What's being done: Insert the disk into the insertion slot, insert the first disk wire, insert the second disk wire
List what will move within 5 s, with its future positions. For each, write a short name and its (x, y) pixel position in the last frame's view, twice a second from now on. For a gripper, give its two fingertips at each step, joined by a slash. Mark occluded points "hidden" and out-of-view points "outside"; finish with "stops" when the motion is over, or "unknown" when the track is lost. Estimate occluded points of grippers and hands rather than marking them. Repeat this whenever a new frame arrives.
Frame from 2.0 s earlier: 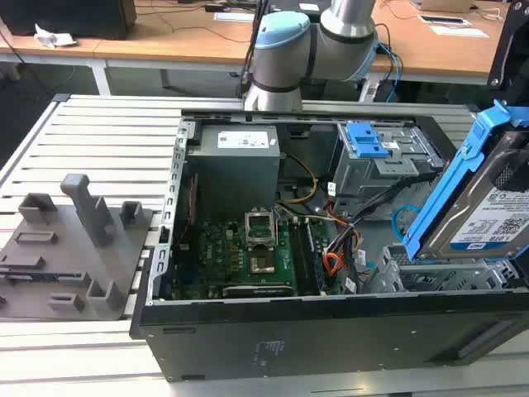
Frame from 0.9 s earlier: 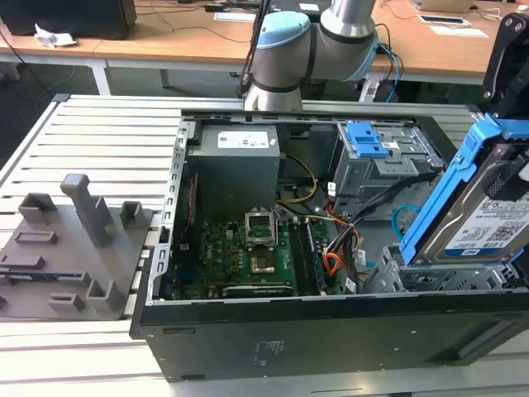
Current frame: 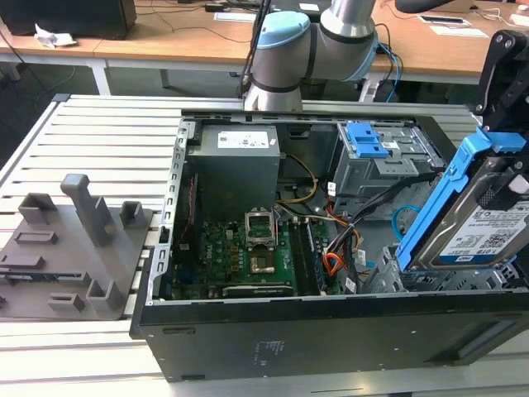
hard disk in blue caddy: (488, 208) (486, 210) (478, 201) (469, 188) (465, 194) (461, 201) (468, 200) (471, 203) (467, 209) (463, 216) (459, 222)
gripper: (473, 176)/(490, 200) (470, 180)/(486, 204) (462, 170)/(478, 193) (454, 157)/(468, 178) (449, 165)/(462, 186) (445, 172)/(458, 193) (452, 171)/(466, 191) (458, 173)/(472, 194) (454, 180)/(467, 200) (450, 186)/(462, 206) (444, 195)/(456, 215)

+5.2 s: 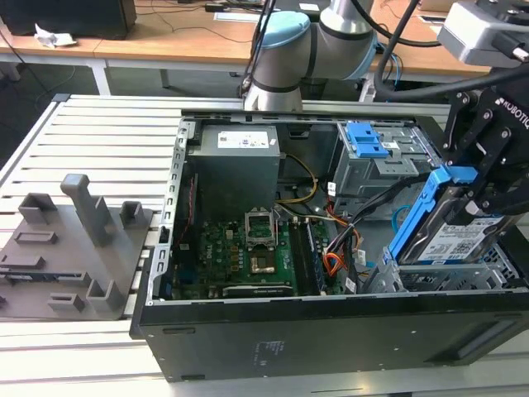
hard disk in blue caddy: (457, 225) (454, 229) (451, 233) (449, 236) (448, 238) (434, 257) (417, 281) stops
gripper: (443, 197)/(454, 217) (440, 201)/(451, 221) (438, 204)/(449, 224) (434, 209)/(445, 229) (433, 211)/(444, 231) (432, 208)/(445, 233) (434, 214)/(442, 228) (438, 221)/(438, 221) (438, 221)/(438, 221) (437, 225)/(437, 225) (435, 230)/(436, 231)

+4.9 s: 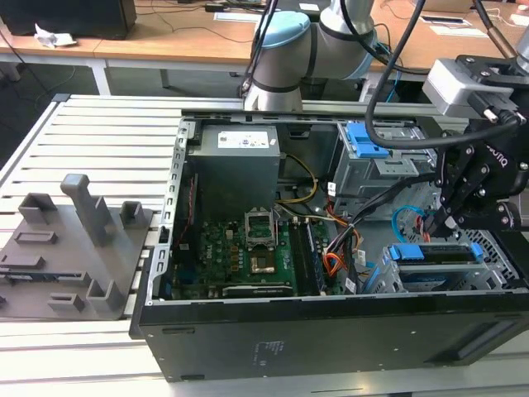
gripper: (436, 229)/(436, 229) (434, 233)/(434, 233) (445, 234)/(445, 234) (448, 234)/(448, 234) (448, 234)/(448, 234) (447, 233)/(448, 235) (444, 224)/(454, 244) (459, 224)/(470, 243) (471, 224)/(483, 243) (467, 216)/(478, 234) (463, 210)/(474, 228)

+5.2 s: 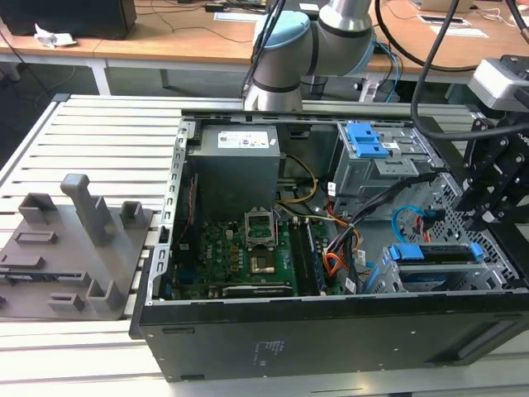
gripper: (462, 208)/(473, 225) (458, 201)/(468, 218) (453, 200)/(463, 217) (440, 206)/(450, 222) (437, 207)/(446, 224) (435, 208)/(444, 224) (436, 210)/(442, 222) (438, 214)/(440, 218) (442, 213)/(444, 218) (447, 213)/(450, 218) (449, 216)/(452, 221)

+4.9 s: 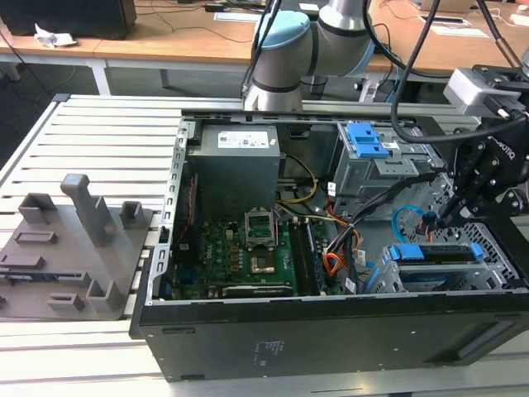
red-orange power cable with black connector: (432, 227) (435, 230) (438, 232) (441, 234) (443, 236) stops
gripper: (448, 215)/(451, 220) (451, 220)/(454, 225) (455, 226)/(458, 232) (455, 228)/(458, 233) (457, 232)/(460, 237) (456, 234)/(459, 239) (456, 235)/(459, 241) stops

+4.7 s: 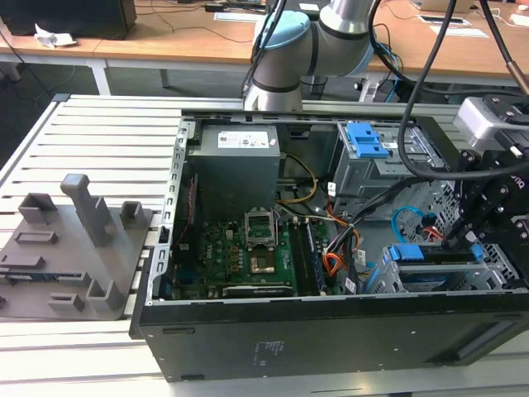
gripper: (454, 237)/(457, 242) (454, 238)/(456, 243) (454, 239)/(457, 244) (454, 239)/(457, 244) (456, 241)/(459, 246) (456, 242)/(459, 247) (455, 243)/(458, 248) (454, 240)/(459, 251) (463, 229)/(469, 240) (470, 220)/(476, 230) (472, 221)/(472, 222)

